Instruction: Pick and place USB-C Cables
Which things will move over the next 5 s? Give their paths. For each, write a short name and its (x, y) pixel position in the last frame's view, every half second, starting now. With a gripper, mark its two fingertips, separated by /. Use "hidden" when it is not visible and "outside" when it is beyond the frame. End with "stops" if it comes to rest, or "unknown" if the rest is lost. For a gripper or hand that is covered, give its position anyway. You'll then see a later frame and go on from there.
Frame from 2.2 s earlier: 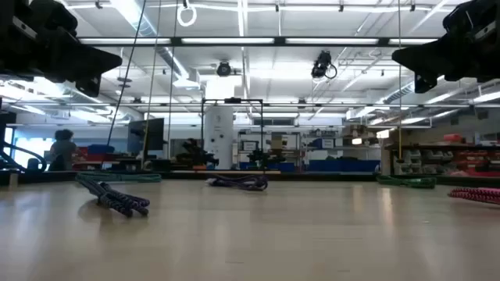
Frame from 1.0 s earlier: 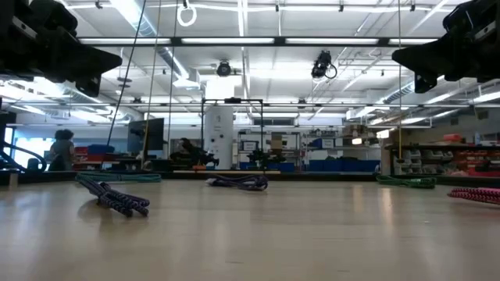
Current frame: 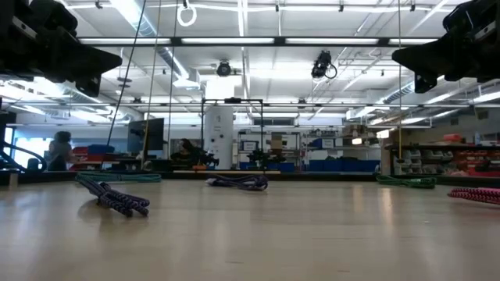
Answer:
robot's left gripper: (119, 61)/(119, 61) (119, 61)/(119, 61) (119, 61)/(119, 61) (119, 61)/(119, 61) (119, 61)/(119, 61) (119, 61)/(119, 61) (119, 61)/(119, 61) (122, 32)/(121, 31) (125, 34)/(123, 30) (134, 4)/outside (176, 29)/(178, 22)
robot's right gripper: (392, 56)/(391, 57) (392, 56)/(391, 57) (392, 56)/(391, 57) (392, 56)/(391, 57) (392, 56)/(391, 57) (392, 56)/(391, 57) (392, 56)/(391, 57) (393, 43)/(392, 45) (398, 19)/(397, 21) outside (351, 72)/(356, 73)

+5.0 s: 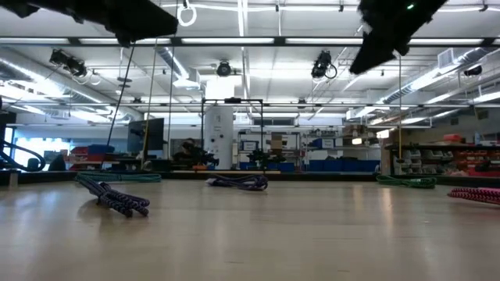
green braided cable bundle: (406, 181) (406, 181) (407, 181) (403, 181) (347, 141) (266, 50) (236, 4) (214, 9) (210, 15) (213, 18) (216, 17)
robot's left gripper: (176, 29)/(178, 22) (172, 48)/(174, 43) (170, 54)/(171, 47) (166, 63)/(167, 55) (166, 63)/(167, 55) outside outside outside outside outside outside
robot's right gripper: (351, 72)/(356, 73) (384, 134)/(392, 130) (395, 174)/(405, 170) (401, 184)/(406, 182) (351, 166)/(352, 167) outside/(248, 2) outside outside outside outside outside

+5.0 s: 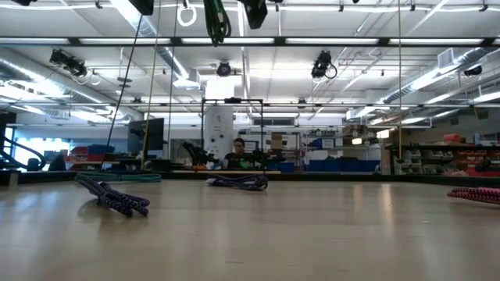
robot's left gripper: outside outside outside outside outside outside outside outside outside outside (132, 69)/(121, 68)
robot's right gripper: outside outside outside outside (236, 19)/(228, 46) (298, 70)/(282, 92) (302, 70)/(285, 93) (306, 75)/(289, 96) (306, 76)/(290, 97) (338, 126)/(329, 132) (450, 135)/(436, 140)

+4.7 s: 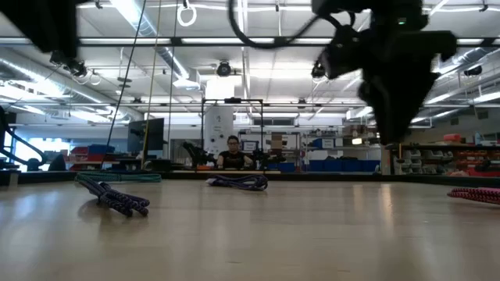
pink braided cable bundle: (483, 195) (483, 195) (483, 195) (490, 194) (451, 170) (351, 32) hidden hidden hidden hidden hidden
robot's left gripper: (74, 58)/(52, 53) (129, 70)/(117, 68) (123, 67)/(109, 64) (125, 66)/(112, 62) (137, 62)/(125, 60) (160, 12)/(154, 9) outside outside outside outside outside
robot's right gripper: (396, 140)/(384, 142) (473, 148)/(456, 149) outside outside (464, 178)/(463, 178) outside outside outside outside outside outside

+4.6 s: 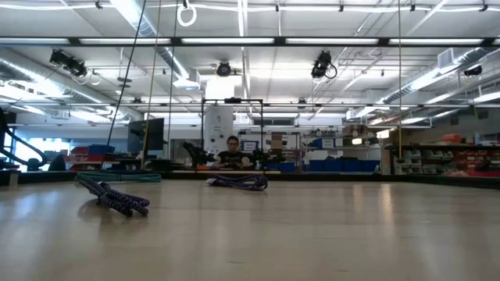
robot's left gripper: outside outside outside outside outside outside outside outside outside outside (32, 94)/(7, 93)
robot's right gripper: outside outside outside outside outside outside/(287, 30) (390, 74)/(347, 99) (393, 72)/(350, 99) (394, 72)/(350, 99) (390, 68)/(347, 96) (354, 75)/(325, 94)

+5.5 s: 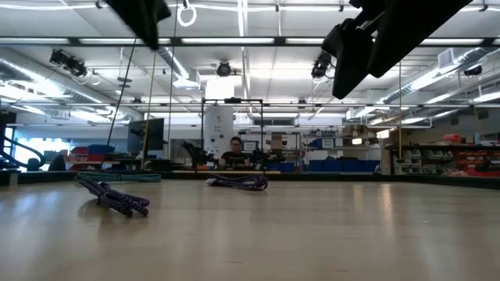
purple braided cable bundle: (238, 183) (238, 183) (238, 183) (238, 183) (238, 182) (236, 168) (235, 100) (261, 23) hidden hidden (234, 2)
robot's left gripper: (154, 48)/(146, 41) (170, 28)/(164, 20) (166, 36)/(162, 26) (176, 56)/(175, 48) (172, 61)/(171, 51) (172, 65)/(172, 56) (180, 49)/(178, 41) outside outside outside outside
robot's right gripper: (372, 78)/(338, 96) (336, 74)/(314, 90) (253, 87)/(262, 95) (246, 167)/(256, 165) (243, 185)/(253, 180) (254, 183)/(254, 182) (252, 122)/(252, 121) (271, 25)/(271, 25) outside outside outside

